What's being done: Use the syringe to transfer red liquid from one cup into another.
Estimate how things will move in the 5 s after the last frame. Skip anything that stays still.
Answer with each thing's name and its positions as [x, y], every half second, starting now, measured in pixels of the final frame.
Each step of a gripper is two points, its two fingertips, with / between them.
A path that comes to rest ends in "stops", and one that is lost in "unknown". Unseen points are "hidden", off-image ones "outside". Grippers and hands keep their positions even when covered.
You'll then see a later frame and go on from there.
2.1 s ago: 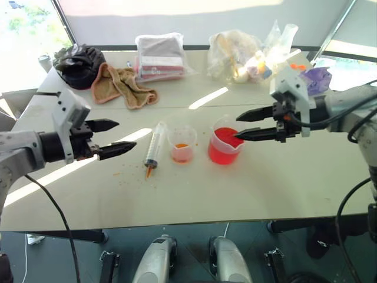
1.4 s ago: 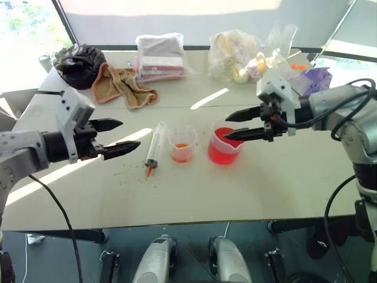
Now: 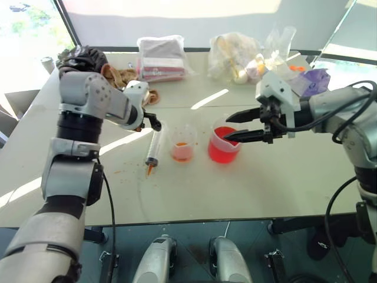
clear plastic syringe with orange tip: [155, 147] [155, 147] [150, 144] [138, 87] [202, 75] [243, 103] [242, 113] [243, 114] [242, 112] stops
left gripper: [160, 129]/[143, 126] [168, 141]/[145, 137] [158, 141]/[144, 139] [147, 81]/[131, 79] [212, 76]/[195, 68] [257, 105]/[240, 93] [257, 114]/[242, 101] [257, 116]/[242, 102] [255, 114]/[239, 101] [253, 113]/[237, 101] [253, 115]/[237, 103]
right gripper: [223, 137]/[225, 121] [224, 136]/[226, 120] [224, 136]/[227, 119] [238, 117]/[244, 101] [256, 94]/[266, 79] [273, 71]/[286, 58] [253, 83]/[266, 74] [249, 88]/[266, 80] [251, 82]/[263, 76] [250, 77]/[261, 72] [251, 75]/[263, 69]

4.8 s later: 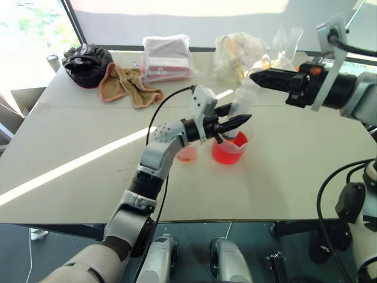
clear plastic syringe with orange tip: [239, 110] [242, 109] [245, 107] [244, 58] [225, 66] [200, 88] [192, 98] [192, 98] [193, 100] [192, 106] [191, 111]
left gripper: [252, 115]/[236, 103] [254, 116]/[238, 103] [257, 116]/[241, 104] [259, 60]/[238, 52] [239, 68]/[219, 59] [213, 93]/[195, 83] [204, 103]/[187, 93] [204, 105]/[187, 94] [206, 105]/[189, 95] [206, 107]/[189, 97] [206, 109]/[189, 98]
right gripper: [249, 76]/[261, 71] [255, 73]/[266, 66] [260, 69]/[272, 62] [278, 46]/[290, 43] [257, 54]/[268, 49] [231, 66]/[239, 59] [204, 70]/[213, 64] [193, 63]/[203, 58] [193, 64]/[203, 59] [193, 72]/[202, 67] [192, 79]/[201, 75]

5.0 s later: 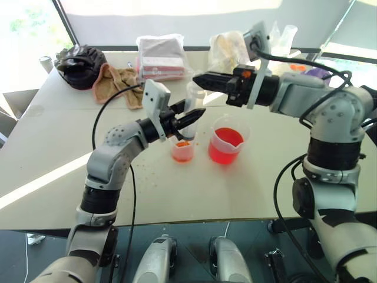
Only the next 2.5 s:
clear plastic syringe with orange tip: [191, 111] [186, 102] [173, 88] [150, 115] [149, 141] [148, 148]
left gripper: [206, 109]/[189, 98] [199, 101]/[182, 92] [185, 89]/[168, 83] [160, 113]/[145, 105] [158, 136]/[144, 129] [139, 118]/[117, 109]
right gripper: [192, 79]/[201, 75] [191, 80]/[201, 70] [233, 61]/[244, 53] [227, 81]/[239, 72] [222, 111]/[231, 98] [227, 140]/[230, 119]

